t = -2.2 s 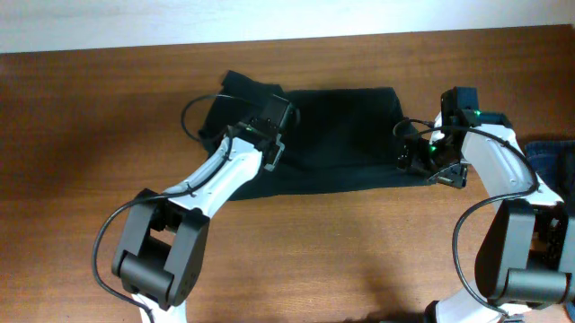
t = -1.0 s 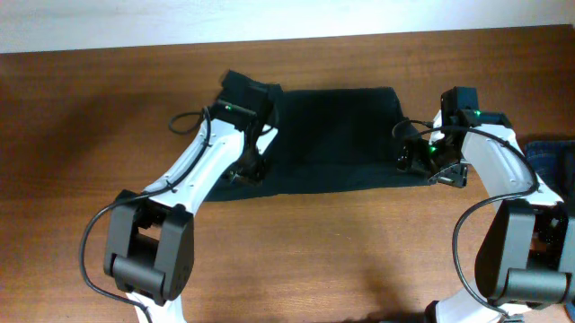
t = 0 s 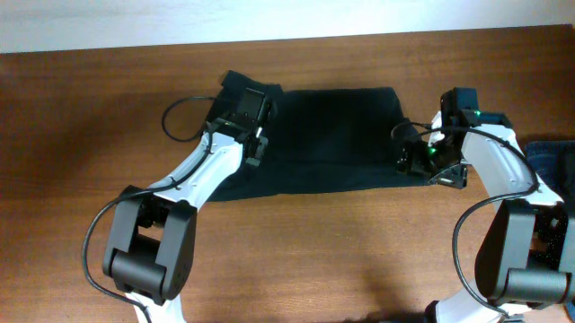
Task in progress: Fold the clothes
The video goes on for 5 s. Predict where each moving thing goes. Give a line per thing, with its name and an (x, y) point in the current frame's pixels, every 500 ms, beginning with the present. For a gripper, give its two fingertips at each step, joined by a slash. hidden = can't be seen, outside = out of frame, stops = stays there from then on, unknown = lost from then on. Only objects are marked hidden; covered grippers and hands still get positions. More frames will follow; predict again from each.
robot's left gripper: (231, 140)/(246, 145) (240, 139)/(249, 142) (241, 174)/(246, 175) (239, 160)/(242, 161) (237, 170)/(237, 170) (235, 174)/(237, 175) (234, 174)/(238, 175) (228, 172)/(243, 177) (224, 170)/(241, 175) (223, 137)/(239, 141) (195, 77)/(213, 77)
robot's right gripper: (397, 170)/(436, 181) (402, 177)/(402, 177) (388, 172)/(388, 172) (382, 181)/(383, 181) (382, 174)/(382, 174) (380, 183)/(381, 183) (379, 171)/(379, 171) (383, 149)/(383, 149) (378, 163)/(386, 162) (374, 170)/(388, 170) (384, 98)/(410, 99)

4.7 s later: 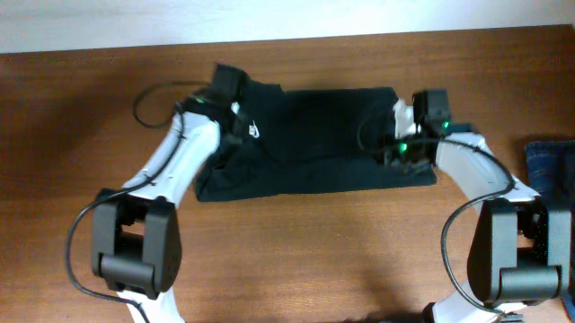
dark green T-shirt: (310, 141) (310, 141) (310, 141) (310, 141) (310, 141) (310, 141) (310, 141) (310, 141) (309, 146) (311, 158) (313, 170)
robot's left gripper: (210, 121)/(230, 124) (184, 61)/(207, 60) (218, 124)/(218, 124) (231, 160)/(231, 160) (232, 176)/(232, 176) (231, 172)/(231, 172) (229, 174)/(229, 174) (229, 173)/(229, 173) (227, 183)/(227, 183) (228, 201)/(228, 201) (230, 215)/(232, 214)
robot's right gripper: (374, 150)/(391, 151) (390, 80)/(425, 82) (396, 126)/(424, 127) (402, 153)/(402, 153) (395, 156)/(395, 156) (391, 162)/(391, 162) (394, 163)/(394, 163) (393, 172)/(393, 172) (395, 182)/(395, 182) (396, 202)/(397, 202) (396, 224)/(400, 225)

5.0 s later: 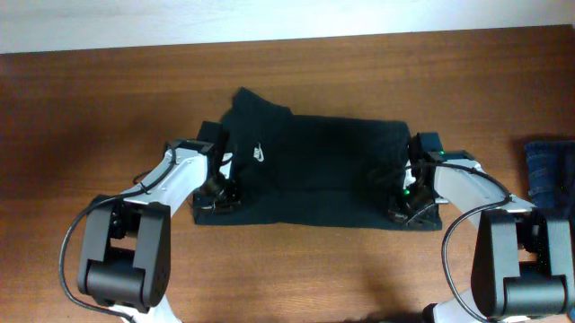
dark green T-shirt: (313, 170) (315, 180) (315, 186) (317, 192) stops
robot's left gripper: (229, 214)/(232, 213) (238, 242)/(238, 242) (235, 243)/(236, 242) (220, 248)/(226, 247) (204, 212)/(216, 211) (202, 163)/(234, 160) (215, 128)/(254, 127) (225, 126)/(261, 127) (231, 122)/(259, 123) (241, 122)/(251, 122) (247, 120)/(247, 120)
robot's right gripper: (396, 223)/(400, 224) (395, 230)/(401, 231) (393, 229)/(402, 231) (399, 228)/(414, 234) (393, 214)/(432, 229) (398, 174)/(438, 187) (396, 134)/(434, 140) (388, 138)/(425, 140) (391, 140)/(415, 140) (396, 139)/(409, 139) (402, 137)/(402, 137)

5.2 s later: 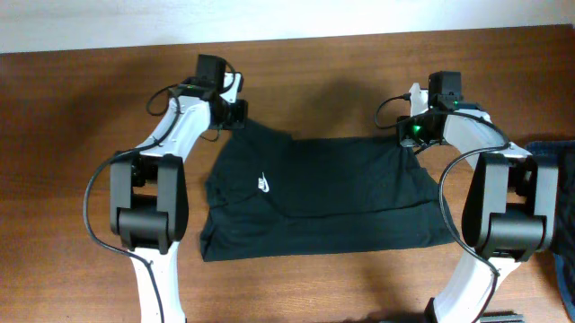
dark green T-shirt: (320, 194) (319, 193) (320, 193) (323, 202) (323, 211) stops
robot's left gripper: (239, 119)/(239, 119) (230, 116)/(230, 116) (225, 124)/(225, 124) (221, 149)/(221, 149) (217, 168)/(217, 168) (222, 178)/(222, 178) (222, 193)/(222, 193) (218, 199)/(222, 199) (212, 177)/(229, 175) (222, 153)/(242, 153) (217, 168)/(238, 169)
robot's right gripper: (402, 135)/(402, 135) (403, 136)/(403, 136) (410, 138)/(410, 138) (410, 162)/(410, 162) (411, 175)/(411, 175) (416, 181)/(416, 181) (416, 187)/(416, 187) (403, 197)/(424, 200) (400, 167)/(438, 172) (402, 170)/(423, 174) (401, 173)/(423, 176)

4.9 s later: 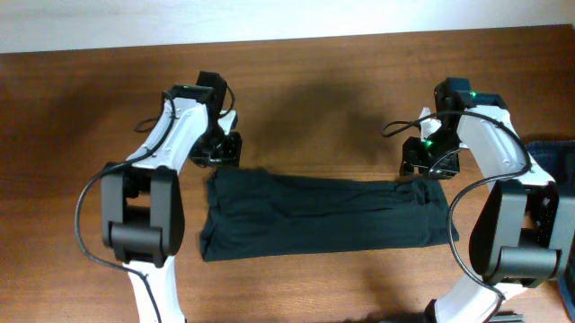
robot's left gripper: (216, 166)/(238, 166) (226, 171)/(226, 171) (222, 176)/(222, 176) (216, 174)/(230, 175) (214, 173)/(232, 175) (235, 170)/(249, 177) (239, 170)/(252, 179) (239, 177)/(246, 182) (240, 184)/(240, 184) (244, 184)/(244, 184) (258, 208)/(260, 209)

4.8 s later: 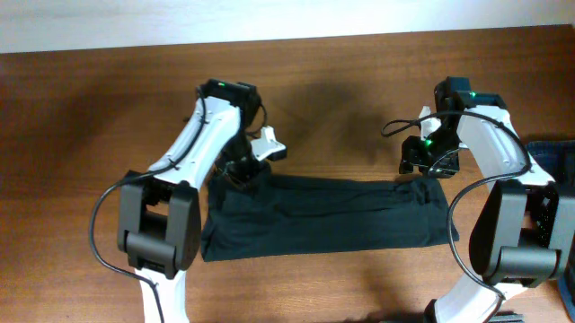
robot's left gripper: (255, 198)/(256, 198) (254, 220)/(257, 222) (260, 181)/(269, 187) (253, 174)/(266, 182) (258, 194)/(271, 201) (256, 203)/(269, 209) stops
robot's right gripper: (401, 171)/(423, 175) (401, 171)/(423, 175) (401, 171)/(423, 175) (401, 169)/(423, 173) (407, 168)/(430, 170) (425, 180)/(445, 186) (412, 174)/(427, 180) (417, 178)/(418, 178) (442, 175)/(442, 175) (456, 179)/(456, 179) (471, 197)/(481, 200)

